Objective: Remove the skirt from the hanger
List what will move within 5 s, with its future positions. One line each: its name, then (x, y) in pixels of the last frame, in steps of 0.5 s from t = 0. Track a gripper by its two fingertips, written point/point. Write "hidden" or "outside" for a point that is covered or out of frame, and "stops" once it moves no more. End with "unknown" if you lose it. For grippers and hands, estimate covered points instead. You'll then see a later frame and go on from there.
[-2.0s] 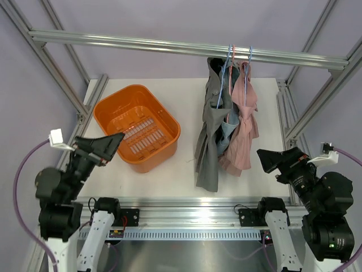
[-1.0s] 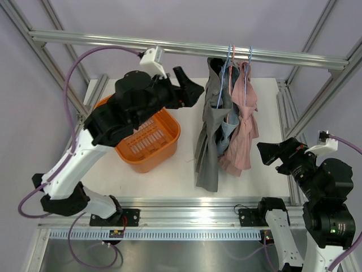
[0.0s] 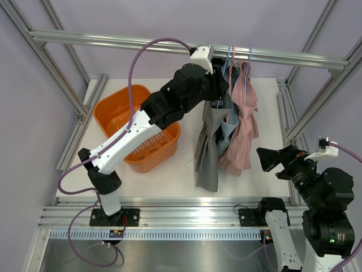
gray pleated skirt: (211, 126) (211, 126) (206, 124) (201, 118) (181, 133) (160, 158) (156, 179) (154, 184) (156, 184) (171, 176) (174, 172)
blue denim skirt: (226, 110) (226, 110) (225, 112) (221, 114) (219, 115) (219, 115) (219, 115) (219, 115) (220, 115) (221, 113) (222, 112)
blue wire hanger: (223, 79) (223, 79) (221, 79) (207, 71) (184, 88) (172, 116) (169, 134) (169, 140) (175, 141) (184, 138) (190, 133)
robot's left gripper: (218, 84)/(228, 85) (221, 87)/(228, 87) (223, 86)/(223, 86) (210, 78)/(210, 78) (181, 91)/(181, 91) (167, 119)/(167, 119) (161, 141)/(161, 141) (164, 141)/(164, 141) (150, 137)/(161, 144) (134, 157)/(143, 165) (135, 172)/(142, 183)
robot's right gripper: (260, 148)/(278, 152) (260, 149)/(278, 154) (261, 149)/(279, 153) (260, 147)/(279, 151) (253, 128)/(270, 130) (217, 114)/(229, 108) (179, 114)/(192, 108) (162, 122)/(173, 116) (171, 119)/(171, 119) (181, 116)/(181, 116) (189, 110)/(189, 110)

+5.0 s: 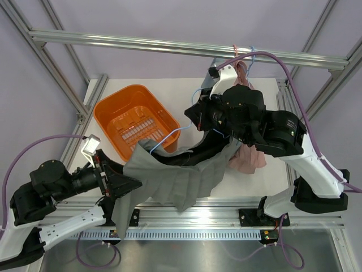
gray pleated skirt: (174, 172) (167, 167) (143, 160) (120, 132) (130, 96) (129, 102) (135, 126) stops
blue wire hanger: (190, 134) (209, 135) (255, 148) (257, 142) (260, 141) (264, 145) (244, 148) (210, 142) (202, 117) (196, 101) (198, 87)
robot's left gripper: (135, 172)/(143, 182) (139, 179)/(139, 179) (117, 169)/(117, 169) (119, 111)/(119, 111) (115, 33)/(115, 33) (123, 72)/(123, 72) (127, 118)/(144, 110) (132, 100)/(148, 99) (161, 121)/(176, 122) (151, 134)/(167, 136) (156, 137)/(171, 139)
robot's right gripper: (188, 111)/(189, 111) (203, 103)/(203, 103) (260, 103)/(260, 103) (263, 90)/(263, 90) (265, 96)/(265, 96) (269, 100)/(269, 100) (239, 108)/(240, 108) (206, 110)/(206, 110) (199, 87)/(199, 87) (196, 71)/(196, 71) (199, 57)/(199, 57)

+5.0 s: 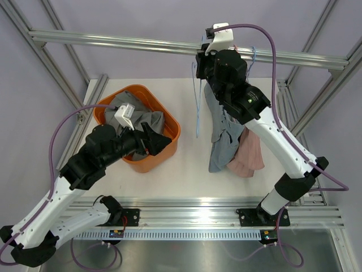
blue denim skirt: (224, 114) (224, 114) (224, 114) (224, 114) (224, 114) (224, 114) (228, 111) (234, 124) (240, 157) (235, 151) (219, 145)
pink ruffled skirt: (245, 122) (245, 122) (245, 122) (245, 122) (245, 122) (245, 122) (245, 123) (248, 122) (243, 117) (242, 114) (241, 118)
blue wire hanger: (199, 86) (201, 86) (204, 79) (197, 91) (203, 87) (202, 89) stops
pink wire hanger: (233, 85) (233, 85) (233, 85) (233, 85) (233, 85) (233, 85) (242, 81) (249, 93) (258, 129) (246, 114) (234, 105)
robot's left gripper: (156, 137)/(171, 139) (158, 137)/(173, 140) (159, 138)/(174, 140) (161, 138)/(176, 140) (159, 135)/(173, 138) (158, 136)/(173, 139) (155, 137)/(168, 140) (160, 136)/(173, 141) (182, 131)/(189, 139) (209, 171)/(230, 189) (200, 157)/(225, 172)
robot's right gripper: (199, 56)/(199, 56) (200, 62)/(200, 62) (191, 79)/(215, 76) (238, 77)/(258, 77) (223, 91)/(235, 90) (229, 85)/(232, 85) (235, 82)/(235, 82) (240, 89)/(240, 89) (255, 134)/(255, 134) (238, 113)/(238, 113) (226, 105)/(226, 105)

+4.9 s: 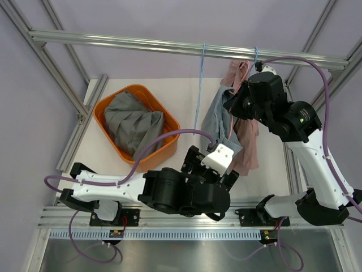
blue denim skirt: (219, 144) (218, 144) (217, 139) (201, 142) (202, 159) (202, 159) stops
pink wire hanger: (235, 105) (232, 105) (230, 105) (235, 109) (258, 127) (245, 106) (232, 83) (227, 91) (225, 82) (227, 93) (225, 91)
robot's left gripper: (200, 159)/(225, 174) (213, 162)/(214, 162) (199, 174)/(199, 174) (178, 179)/(198, 192) (167, 169)/(190, 182) (160, 175)/(182, 187) (154, 175)/(174, 185) (159, 169)/(180, 176) (172, 170)/(192, 177) (174, 179)/(193, 184) (188, 184)/(188, 185)
robot's right gripper: (227, 105)/(227, 105) (226, 104)/(226, 104) (226, 100)/(226, 100) (227, 99)/(227, 99) (247, 117)/(247, 117) (218, 87)/(218, 87) (227, 73)/(227, 73) (224, 88)/(224, 88) (225, 94)/(249, 98) (248, 98)/(272, 101) (253, 103)/(276, 106)

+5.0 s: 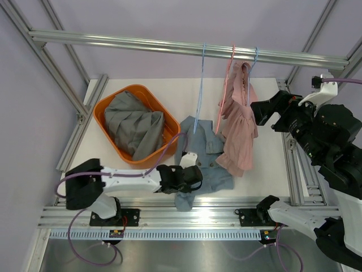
blue denim skirt: (201, 162) (181, 159) (139, 117) (136, 108) (136, 115) (138, 120) stops
pink ruffled skirt: (238, 121) (238, 121) (238, 121) (238, 121) (238, 121) (238, 121) (238, 121) (238, 121) (235, 118) (240, 122) (249, 128)
blue wire hanger: (249, 79) (249, 79) (249, 79) (249, 79) (249, 79) (249, 79) (249, 79) (249, 79) (249, 77) (259, 82) (271, 90)
robot's left gripper: (187, 185)/(188, 185) (171, 147)/(171, 147) (114, 75)/(115, 75) (135, 93)/(136, 93) (142, 124)/(143, 124) (144, 135)/(145, 134) (138, 132)/(144, 128) (129, 124)/(144, 117) (148, 134)/(161, 137) (165, 151)/(180, 158) (190, 160)/(209, 173)
robot's right gripper: (253, 103)/(276, 106) (254, 103)/(277, 106) (253, 103)/(277, 106) (252, 103)/(276, 106) (254, 103)/(279, 107) (247, 101)/(272, 104) (241, 91)/(257, 93) (244, 86)/(251, 87) (246, 85)/(246, 85) (254, 80)/(254, 80) (267, 95)/(267, 95)

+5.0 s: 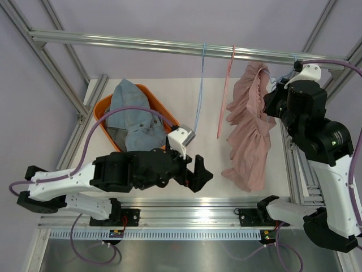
pink ruffled skirt: (249, 128) (248, 148) (245, 151) (243, 152) (254, 145) (233, 153) (245, 149) (233, 143) (218, 150) (210, 162) (205, 169)
blue wire hanger: (271, 91) (269, 113) (268, 113) (267, 113) (266, 113) (264, 117) (260, 125) (258, 130) (262, 143) (270, 120) (262, 95)
robot's left gripper: (193, 160)/(212, 175) (234, 171)/(259, 192) (240, 173)/(264, 193) (252, 179)/(253, 180) (238, 188)/(238, 189) (224, 206)/(224, 206) (237, 233)/(237, 233) (203, 203)/(203, 203) (213, 169)/(213, 169) (201, 179)/(201, 179) (185, 176)/(185, 176)
robot's right gripper: (268, 97)/(268, 97) (263, 118)/(263, 118) (260, 119)/(260, 119) (259, 119)/(259, 119) (259, 115)/(259, 115) (260, 118)/(260, 118) (260, 114)/(260, 114) (257, 119)/(257, 119) (262, 141)/(262, 141) (269, 114)/(269, 114) (261, 86)/(261, 86)

